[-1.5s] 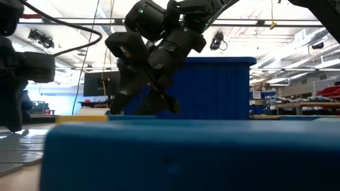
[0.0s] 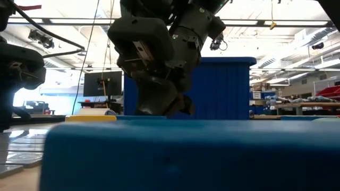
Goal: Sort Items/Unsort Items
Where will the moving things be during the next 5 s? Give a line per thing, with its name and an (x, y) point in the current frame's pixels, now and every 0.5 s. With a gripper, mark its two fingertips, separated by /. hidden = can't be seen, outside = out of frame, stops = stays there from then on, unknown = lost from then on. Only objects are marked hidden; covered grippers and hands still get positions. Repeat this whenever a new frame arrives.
gray slotted divider: (19, 144) (20, 145) (22, 145) (25, 126) (28, 107) (35, 72) (39, 81) (43, 49) (35, 50) (103, 26) (171, 2)
yellow block: (91, 120) (97, 120) (103, 120) (104, 120) (106, 119) (95, 120) stops
teal block: (141, 119) (147, 119) (153, 119) (155, 119) (158, 119) (151, 119) stops
robot's left gripper: outside/(3, 130) (1, 144)/(14, 132) (19, 137)/(28, 125) (33, 127)/(39, 114) (34, 113)/(38, 100) (54, 57)/(54, 45) (68, 53)/(68, 52) (94, 2)/(94, 1) outside outside outside
robot's right gripper: (139, 132)/(139, 132) (133, 132)/(133, 132) (134, 143)/(135, 143) (136, 144)/(136, 144) (136, 144)/(136, 144) (126, 139)/(126, 139) (120, 129)/(121, 130) (141, 79)/(142, 80) (155, 17)/(155, 18) outside outside

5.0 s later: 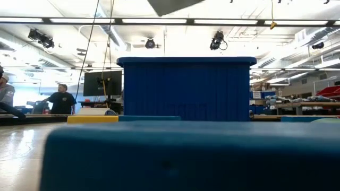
gray slotted divider: (171, 2) (176, 4) (182, 6) (187, 7) (190, 6) (205, 4) (208, 7) (207, 11) stops

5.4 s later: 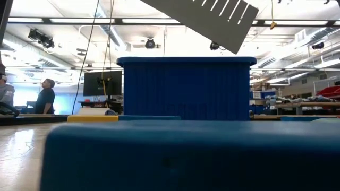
gray slotted divider: (206, 13) (205, 7) (197, 4) (194, 2) (188, 1) (169, 1) (160, 7) (159, 8) (161, 7) (169, 20) (178, 37)
robot's left gripper: outside outside outside outside outside outside outside outside outside (138, 5)/(138, 5) (149, 32)/(149, 32)
robot's right gripper: outside outside outside outside outside outside outside (205, 7)/(206, 14) (201, 5)/(201, 12) (207, 12)/(207, 12) (213, 25)/(213, 25)

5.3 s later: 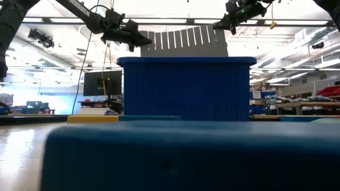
gray slotted divider: (184, 47) (183, 51) (181, 51) (181, 51) (182, 53) (182, 57) stops
robot's left gripper: (151, 42)/(151, 42) (148, 49)/(148, 49) (147, 48)/(147, 48) (146, 49)/(146, 49) (147, 53)/(147, 53) (146, 53)/(146, 53) (146, 55)/(146, 55) (146, 55)/(146, 55) (146, 55)/(146, 55) (147, 52)/(147, 52) (148, 51)/(148, 51)
robot's right gripper: (214, 28)/(214, 28) (214, 33)/(214, 33) (212, 35)/(212, 35) (212, 35)/(212, 35) (214, 38)/(214, 38) (216, 44)/(216, 44) (217, 47)/(217, 47) stops

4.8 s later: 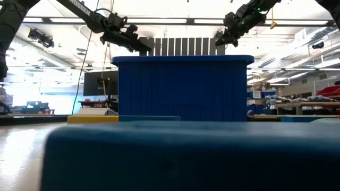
gray slotted divider: (182, 57) (182, 58) (181, 59) (181, 62) (182, 64) hidden hidden hidden hidden hidden hidden
robot's left gripper: (148, 50)/(148, 50) (147, 57)/(147, 57) (147, 57)/(147, 57) (147, 57)/(147, 57) (146, 60)/(146, 60) (145, 69)/(145, 69) (145, 73)/(145, 73) (145, 70)/(146, 68) (144, 70)/(145, 68) (139, 64)/(140, 63) (133, 49)/(135, 48)
robot's right gripper: (218, 46)/(218, 46) (218, 47)/(218, 47) (216, 45)/(216, 45) (216, 44)/(216, 44) (218, 56)/(218, 56) (218, 59)/(218, 59) (218, 63)/(219, 63) (219, 57)/(221, 58) (219, 50)/(221, 52) (218, 49)/(220, 51) (218, 48)/(219, 50)

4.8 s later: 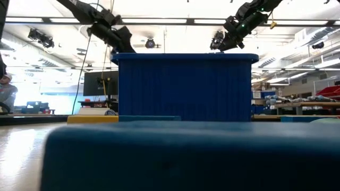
robot's left gripper: (135, 57)/(137, 56) (136, 34)/(136, 34) (147, 48)/(147, 48) (152, 60)/(152, 60) (151, 64)/(151, 64) (151, 65)/(151, 65) (149, 72)/(149, 72) (150, 71)/(150, 71) (153, 50)/(153, 50) (160, 35)/(161, 33) (160, 38)/(160, 37)
robot's right gripper: (218, 49)/(220, 51) (209, 40)/(209, 41) (202, 49)/(202, 49) (201, 57)/(201, 57) (201, 59)/(201, 59) (202, 61)/(202, 61) (201, 60)/(201, 60) (205, 58)/(205, 58) (205, 49)/(206, 50) (194, 29)/(196, 33) (187, 43)/(191, 46)

